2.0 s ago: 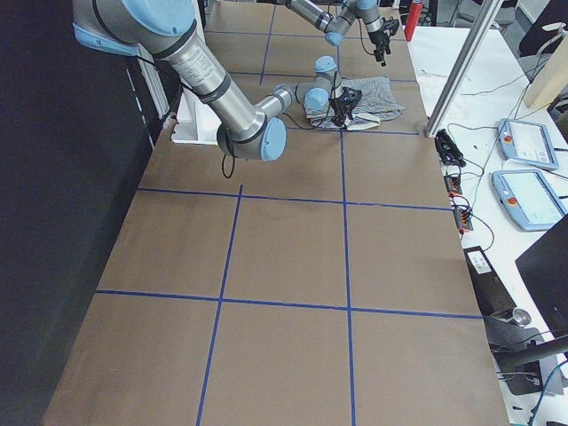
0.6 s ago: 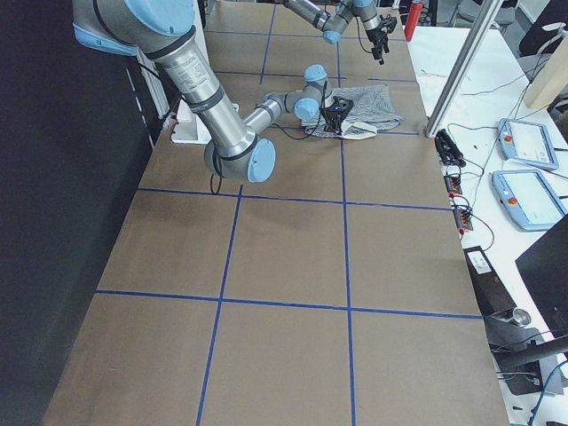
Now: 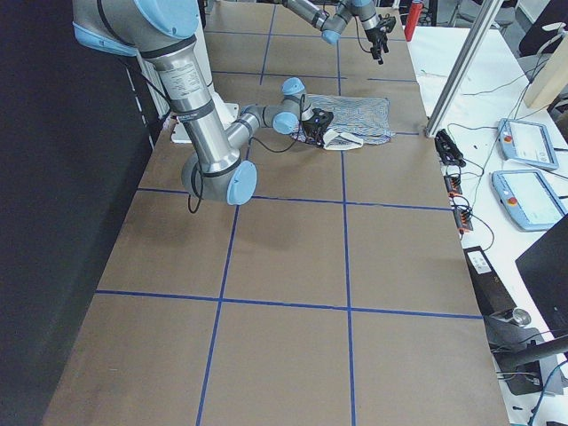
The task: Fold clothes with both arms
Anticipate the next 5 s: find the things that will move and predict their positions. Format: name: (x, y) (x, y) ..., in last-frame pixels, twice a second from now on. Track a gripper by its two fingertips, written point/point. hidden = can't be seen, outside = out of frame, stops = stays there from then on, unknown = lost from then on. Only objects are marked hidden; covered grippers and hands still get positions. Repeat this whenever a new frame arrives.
robot's right gripper: (323, 145)/(322, 146) (323, 138)/(316, 150) (314, 123)/(309, 138) (315, 111)/(312, 124) (308, 105)/(313, 115) (302, 112)/(309, 117) (291, 116)/(299, 120) (290, 122)/(296, 124) stops

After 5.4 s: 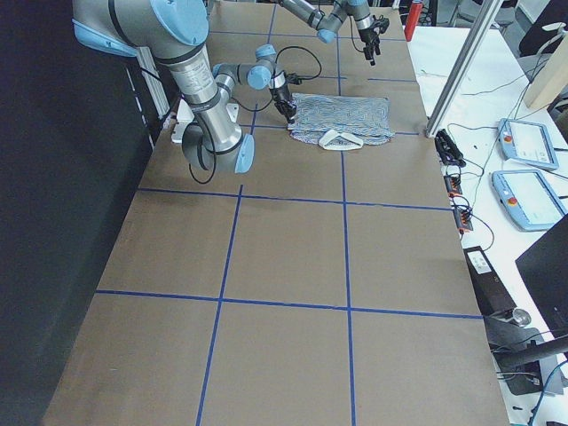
robot's right gripper: (291, 123)/(293, 124) (292, 122)/(292, 122) (300, 111)/(300, 111) (307, 107)/(307, 107) (290, 121)/(290, 121) (282, 121)/(284, 124) (300, 108)/(303, 121) (325, 110)/(327, 123) (350, 118)/(351, 125) (358, 122)/(359, 128) (358, 127)/(360, 132)

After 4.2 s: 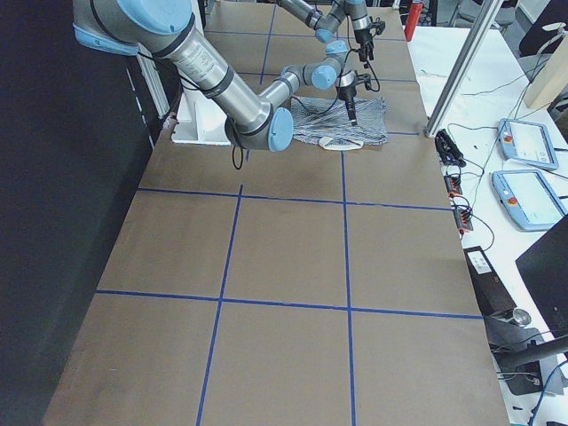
robot's left gripper: (371, 62)/(366, 70) (370, 62)/(365, 69) (370, 61)/(365, 69) (370, 61)/(365, 69) (370, 61)/(365, 69) (370, 61)/(365, 68) (370, 60)/(364, 68) (357, 62)/(353, 67) (324, 71)/(324, 73) (304, 87)/(306, 88) (298, 96)/(300, 98)
robot's right gripper: (354, 119)/(355, 126) (359, 124)/(360, 129) (358, 129)/(359, 133) (363, 132)/(363, 132) (371, 136)/(371, 136) (371, 141)/(371, 142) (379, 129)/(383, 138) (368, 123)/(371, 138) (338, 116)/(336, 133) (323, 109)/(318, 127) (322, 109)/(317, 127)

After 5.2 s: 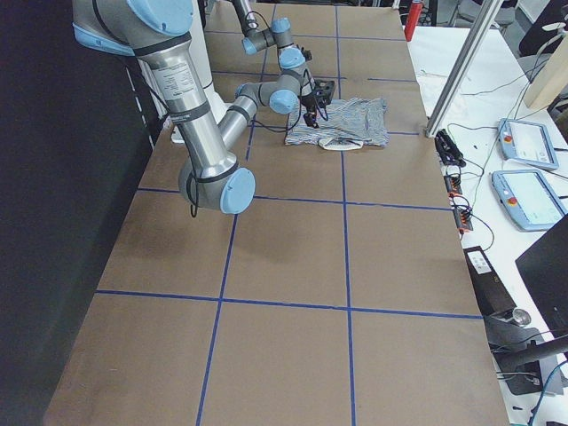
robot's right gripper: (322, 109)/(317, 127) (322, 110)/(317, 128) (322, 110)/(317, 128) (321, 111)/(316, 129) (315, 112)/(309, 130) (310, 117)/(302, 130) (310, 121)/(302, 132) (304, 124)/(296, 134) (303, 128)/(294, 137) (301, 130)/(294, 137) (299, 132)/(295, 135)

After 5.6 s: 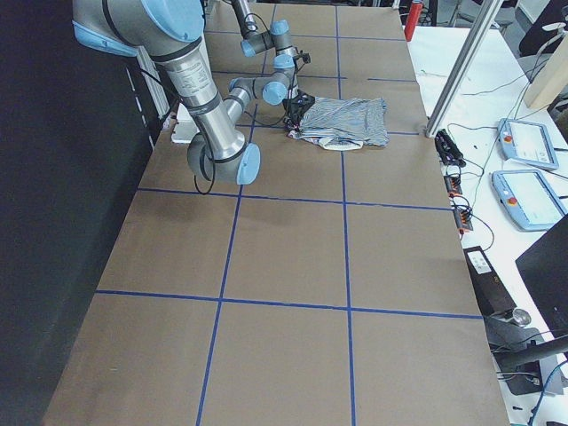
striped shirt with white collar: (339, 122) (327, 120) (315, 118) (305, 116) (311, 118) (316, 119) (318, 120) (320, 121) stops
robot's left gripper: (297, 102)/(297, 102) (296, 100)/(296, 100) (288, 77)/(288, 77) (282, 69)/(282, 69) (298, 79)/(298, 79) (322, 84)/(322, 84) (340, 91)/(340, 91) (342, 89)/(343, 92) (345, 73)/(343, 81) stops
robot's right gripper: (299, 130)/(297, 132) (298, 128)/(298, 128) (286, 115)/(285, 115) (276, 105)/(276, 106) (312, 111)/(312, 112) (333, 121)/(333, 122) (335, 124)/(335, 125) (340, 122)/(337, 127) (340, 109)/(335, 123) (325, 115)/(323, 127) (323, 124)/(323, 134)

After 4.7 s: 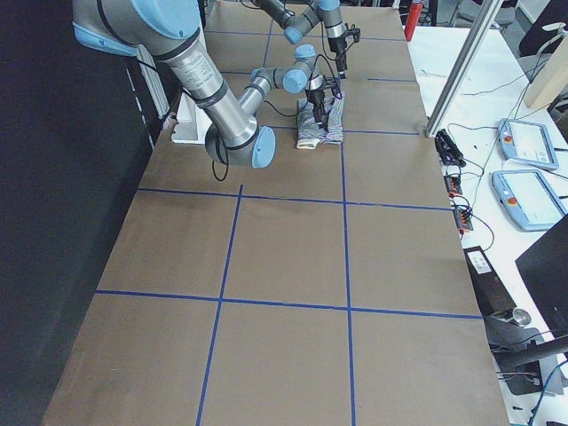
robot's left gripper: (345, 72)/(343, 80) (344, 72)/(343, 80) (344, 71)/(342, 78) (340, 79)/(340, 87) (337, 92)/(338, 99) (334, 100)/(334, 101) (333, 100)/(333, 101) (334, 98)/(334, 99) (329, 91)/(329, 92) (328, 89)/(328, 91) (327, 69)/(323, 77)
robot's right gripper: (322, 119)/(321, 130) (331, 126)/(330, 136) (360, 128)/(358, 139) (374, 116)/(373, 128) (371, 118)/(370, 131) (370, 119)/(369, 132) (369, 120)/(368, 133) (369, 120)/(368, 133) (367, 122)/(366, 135) (368, 124)/(367, 138) (371, 142)/(375, 158)

